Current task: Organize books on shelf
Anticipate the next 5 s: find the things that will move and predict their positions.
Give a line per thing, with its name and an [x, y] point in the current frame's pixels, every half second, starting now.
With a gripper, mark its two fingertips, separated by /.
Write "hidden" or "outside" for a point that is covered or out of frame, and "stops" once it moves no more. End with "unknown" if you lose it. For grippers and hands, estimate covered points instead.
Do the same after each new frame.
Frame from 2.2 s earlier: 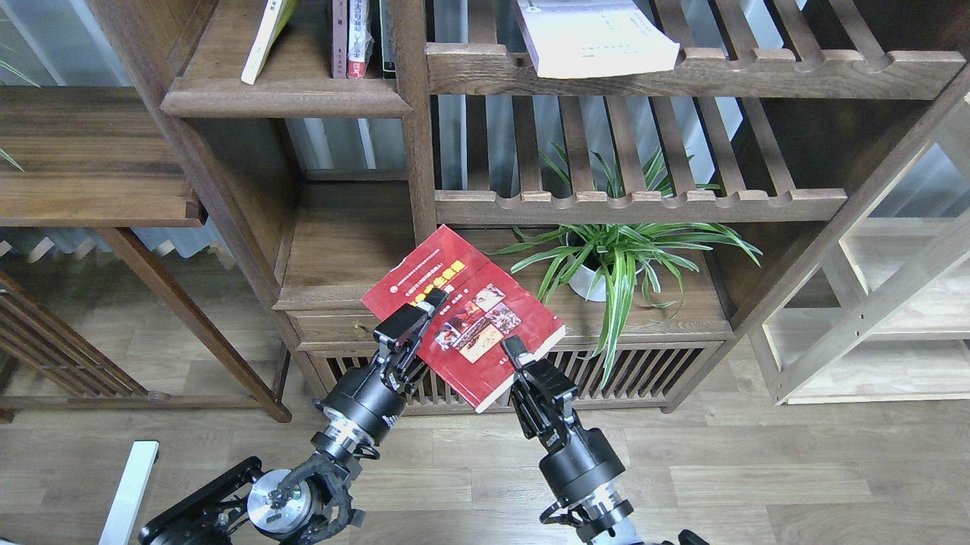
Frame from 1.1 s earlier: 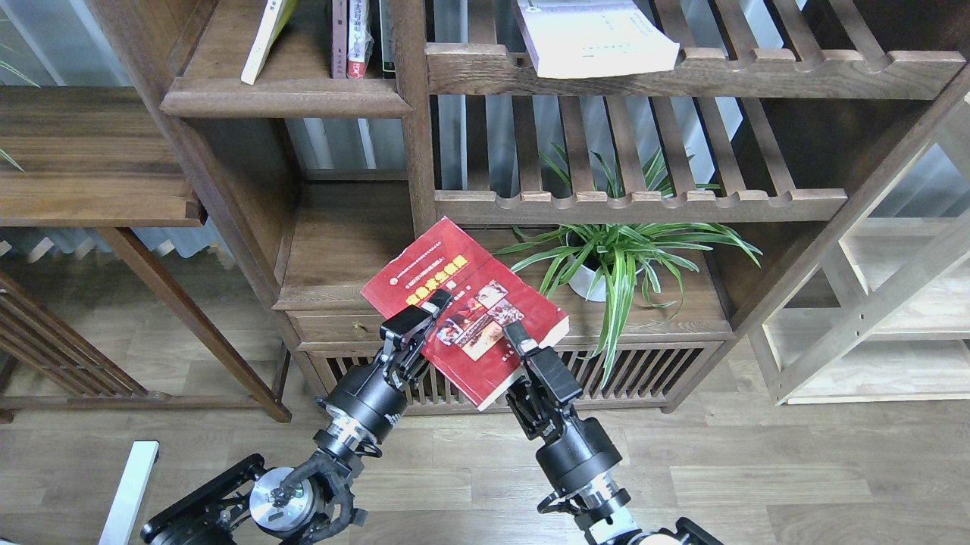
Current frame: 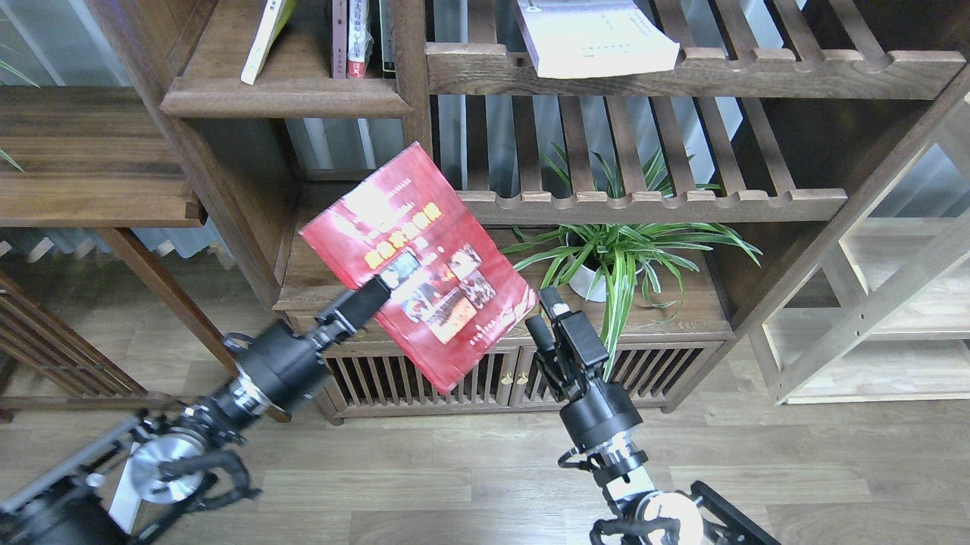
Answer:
red book: [417, 266] [307, 194] [177, 79] [121, 34] [98, 26] [90, 19] [150, 12] [170, 10] [178, 6] [183, 6] hidden
robot's left gripper: [421, 258]/[421, 258] [316, 210]/[316, 210] [169, 49]/[169, 49] outside outside outside outside outside outside outside outside
robot's right gripper: [561, 295]/[508, 316] [577, 281]/[524, 300] [581, 267]/[529, 287] [582, 268]/[530, 287] [579, 254]/[527, 274] [580, 250]/[528, 270] [596, 235]/[543, 253] [610, 232]/[556, 247] [613, 230]/[559, 245] [614, 233]/[560, 248] [618, 239]/[565, 253]

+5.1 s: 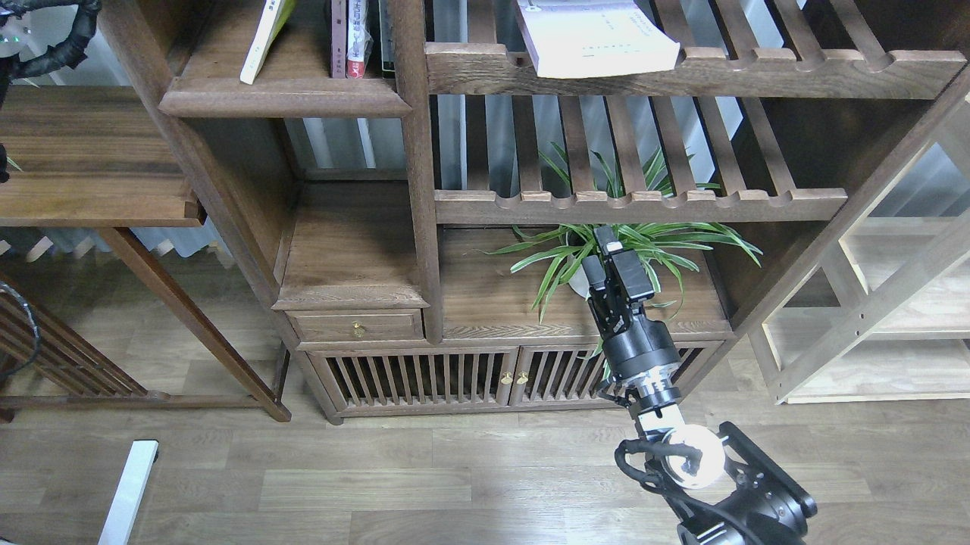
red book: hidden [229, 2] [231, 14] [223, 27] [215, 31] [217, 32] [217, 32] [217, 32] hidden [217, 32] [217, 32]
robot's left gripper: outside outside outside outside outside outside outside outside outside outside/[390, 55] [306, 46]/[391, 118]
robot's right gripper: [619, 239]/[565, 253] [619, 247]/[566, 260] [623, 246]/[570, 259] [622, 243]/[569, 256] [622, 242]/[569, 256] [646, 204]/[590, 216] [694, 171]/[635, 176] [707, 139]/[644, 146] [679, 120]/[615, 130] [621, 107]/[557, 123] [604, 99]/[541, 117]

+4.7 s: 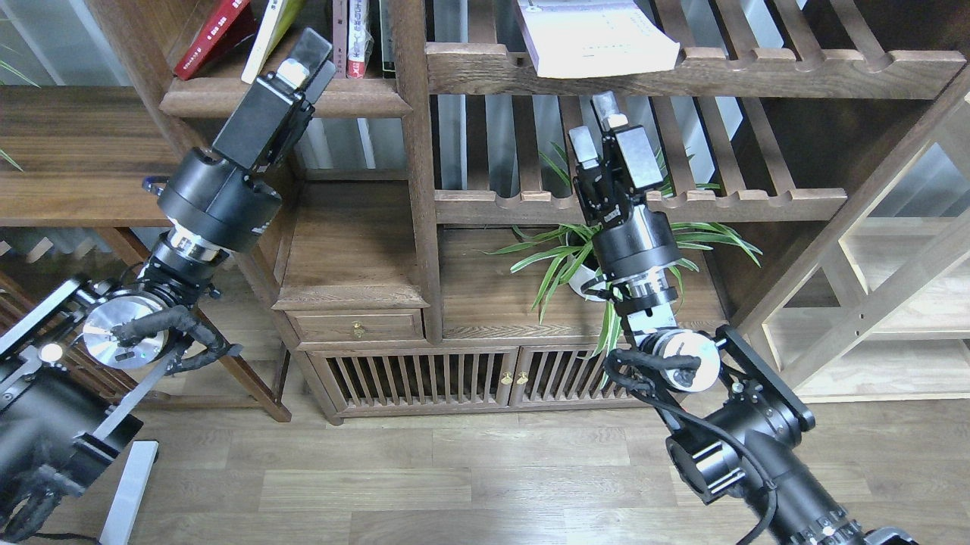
white book: [596, 33] [596, 33] [596, 33] [596, 33] [596, 32] [600, 25] [595, 31] [590, 37] [568, 44] [538, 61] [495, 114]
robot's left gripper: [292, 10]/[383, 86] [321, 60]/[401, 133] [315, 62]/[395, 133] [305, 68]/[384, 135] [307, 70]/[385, 136] [309, 69]/[388, 135] [317, 72]/[395, 138] [325, 79]/[401, 144] [348, 86]/[423, 146] [379, 94]/[453, 148] [388, 85]/[458, 138]
robot's right gripper: [613, 107]/[550, 124] [601, 105]/[540, 123] [595, 75]/[535, 94] [597, 63]/[536, 83] [614, 58]/[569, 70] [612, 33]/[610, 34] [622, 30]/[619, 31] [608, 47]/[606, 47] [583, 74]/[581, 75] [560, 96]/[559, 97] [520, 159]/[519, 159]

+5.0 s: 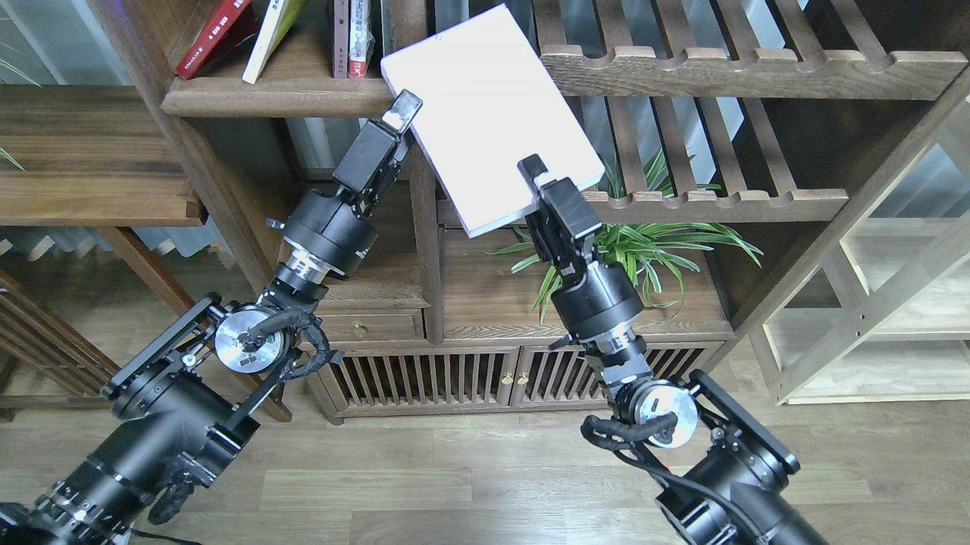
white book: [491, 120] [472, 149] [463, 155] [459, 157] [455, 150] [449, 148] [436, 152] [372, 198] [250, 111] [112, 31] [106, 16]
robot's left gripper: [390, 85]/[459, 137] [399, 111]/[460, 171] [417, 118]/[476, 176] [430, 120]/[463, 152] [449, 136]/[450, 137] [438, 138]/[438, 138] [428, 146]/[428, 146] [370, 187]/[370, 187] [259, 105]/[259, 105] outside outside
robot's right gripper: [518, 164]/[517, 164] [502, 182]/[502, 183] [495, 189]/[493, 190] [492, 192]/[491, 192] [491, 191]/[490, 192] [492, 191]/[459, 212] [503, 185]/[465, 208] [564, 152]/[517, 174] [603, 158]/[555, 176] [605, 170]/[557, 188] [609, 172]/[561, 189]

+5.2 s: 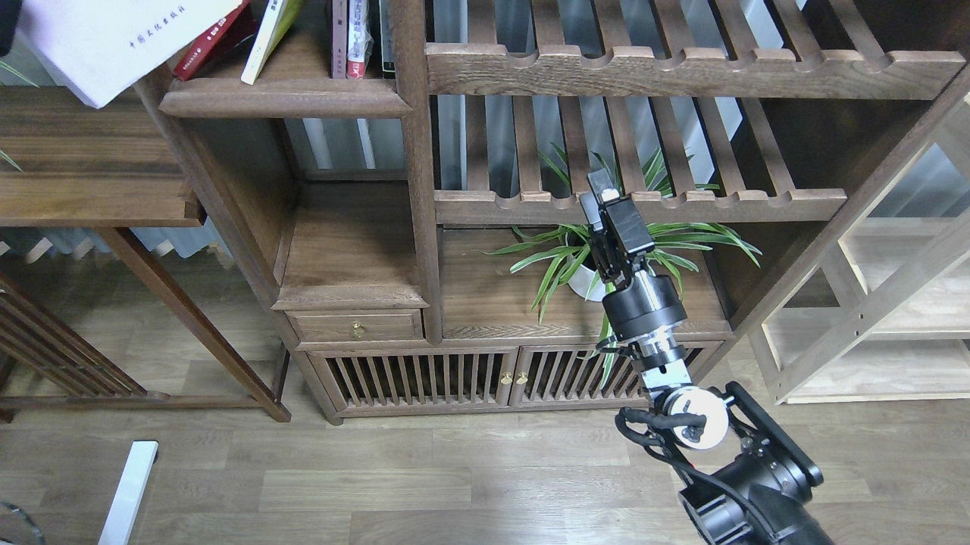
white book: [112, 15] [127, 12] [154, 10] [165, 6] hidden hidden hidden hidden hidden hidden hidden
robot's right gripper: [615, 181]/[567, 197] [641, 190]/[594, 203] [674, 197]/[627, 205] [693, 201]/[646, 207] [687, 205]/[641, 211] [687, 200]/[641, 205] [697, 199]/[650, 204] stops

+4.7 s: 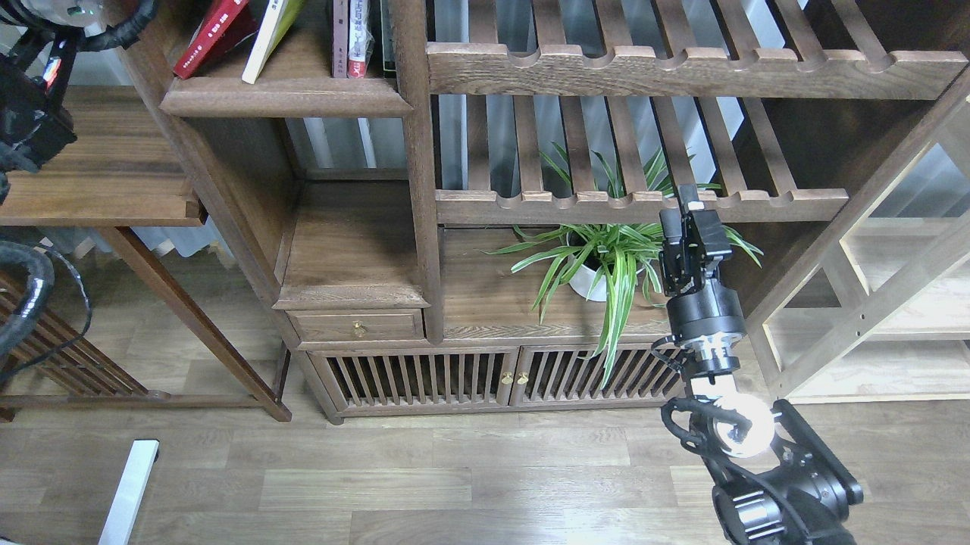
robot's right gripper: [695, 200]/[649, 204] [697, 199]/[651, 204] [696, 196]/[650, 201] [696, 195]/[650, 200] [693, 197]/[647, 202] [691, 194]/[643, 199] [695, 195]/[636, 203] [672, 160]/[612, 169] [640, 124]/[577, 139] [607, 72]/[540, 95] [600, 34]/[528, 62]

